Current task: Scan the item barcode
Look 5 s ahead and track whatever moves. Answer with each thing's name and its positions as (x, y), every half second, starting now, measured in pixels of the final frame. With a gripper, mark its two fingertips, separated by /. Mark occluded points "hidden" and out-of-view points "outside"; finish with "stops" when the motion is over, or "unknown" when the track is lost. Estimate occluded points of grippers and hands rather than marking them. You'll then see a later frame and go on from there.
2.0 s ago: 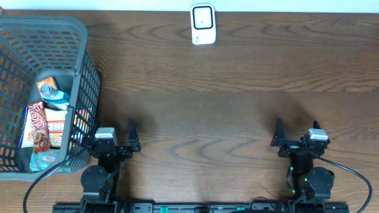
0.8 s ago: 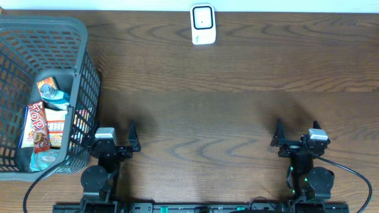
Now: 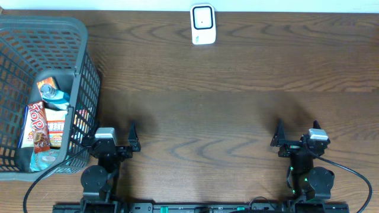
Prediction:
robot's left gripper: (100, 120)/(132, 121) (100, 120)/(132, 121) (100, 120)/(132, 121) (100, 122)/(132, 122) (93, 114)/(128, 114) (100, 85)/(137, 92) (65, 67)/(108, 63) (22, 92)/(47, 62) (42, 106)/(56, 77) (53, 108)/(64, 81) (53, 107)/(63, 83)

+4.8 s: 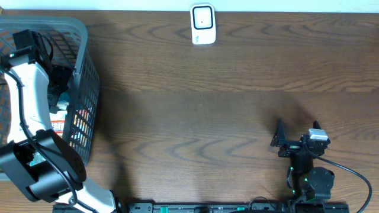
blue mouthwash bottle: (56, 96) (49, 86) (42, 75) (66, 56) (121, 57) (170, 81) (208, 100) (205, 99) stops
robot's left gripper: (53, 107)/(63, 81) (54, 100)/(59, 89) (42, 89)/(47, 78) (34, 61)/(38, 48) (147, 58)/(156, 51) (194, 84)/(204, 82) (203, 93)/(213, 93) (200, 90)/(213, 91) (192, 86)/(218, 89) (86, 37)/(123, 22) (24, 108)/(39, 76)

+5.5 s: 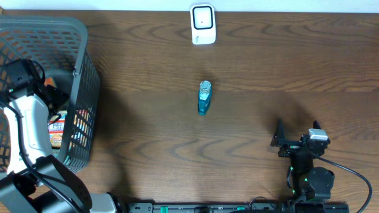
red chocolate bar: hidden hidden (40, 126) (36, 118) (24, 72) (127, 30) (245, 78) (230, 105) (227, 106) (224, 106) (223, 106)
robot's left gripper: (36, 126)/(56, 101) (19, 135)/(43, 114) (27, 138)/(50, 117) (40, 128)/(42, 126) outside (140, 31)/(141, 32) (244, 83)/(245, 84) (229, 107)/(230, 107) (221, 103)/(238, 106) (226, 94)/(245, 99) (97, 31)/(133, 24)

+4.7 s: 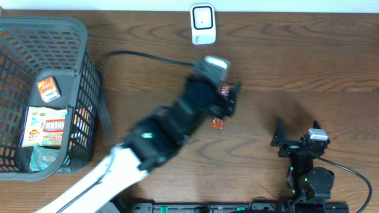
cream snack bag with blue edges: (53, 127) (53, 127) (53, 127) (53, 127) (54, 123) (52, 120) (33, 89) (99, 59) (179, 37) (249, 69) (244, 83)
robot's left gripper: (211, 70)/(237, 80) (29, 62)/(56, 37) (28, 109)/(44, 82) (52, 127)/(68, 106) (65, 122)/(68, 117) (56, 116)/(57, 115) (13, 77)/(13, 75) (53, 32)/(54, 31) (185, 41)/(186, 42) (250, 75)/(252, 76) (249, 87)/(250, 88)

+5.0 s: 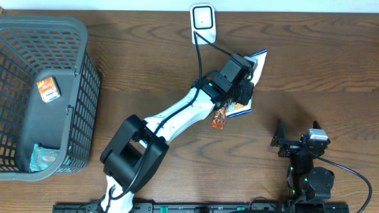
red chocolate bar: (223, 106) (214, 106) (209, 106) stops
cream snack bag with blue edges: (244, 83) (235, 93) (236, 98) stops
light teal wipes packet: (49, 159) (49, 159) (49, 159) (49, 159) (49, 159) (49, 159) (49, 159) (47, 152) (43, 136) (29, 95) (79, 86)
robot's left gripper: (249, 87)/(250, 88) (237, 93)/(238, 94) (231, 94)/(248, 101) (241, 64)/(264, 77) (79, 31)/(114, 22) (14, 114)/(26, 89) (37, 158)/(42, 138) (48, 169)/(52, 149) (49, 157)/(50, 155) (24, 83)/(24, 81) (83, 81)/(85, 80)

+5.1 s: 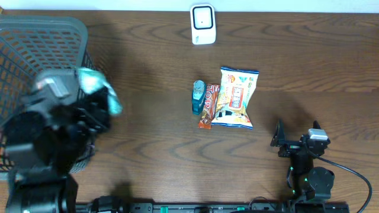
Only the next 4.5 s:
light teal wipes packet: (99, 91) (181, 96) (222, 121) hidden (222, 129) (219, 141) stops
robot's left gripper: (106, 89)/(108, 88) (184, 101)/(187, 101) (215, 123)/(217, 124) (226, 117)/(228, 118) (216, 116)/(234, 126) (218, 89)/(243, 101) (72, 48)/(107, 36) (2, 87)/(21, 69) (19, 94)/(42, 80) (33, 105)/(58, 91)

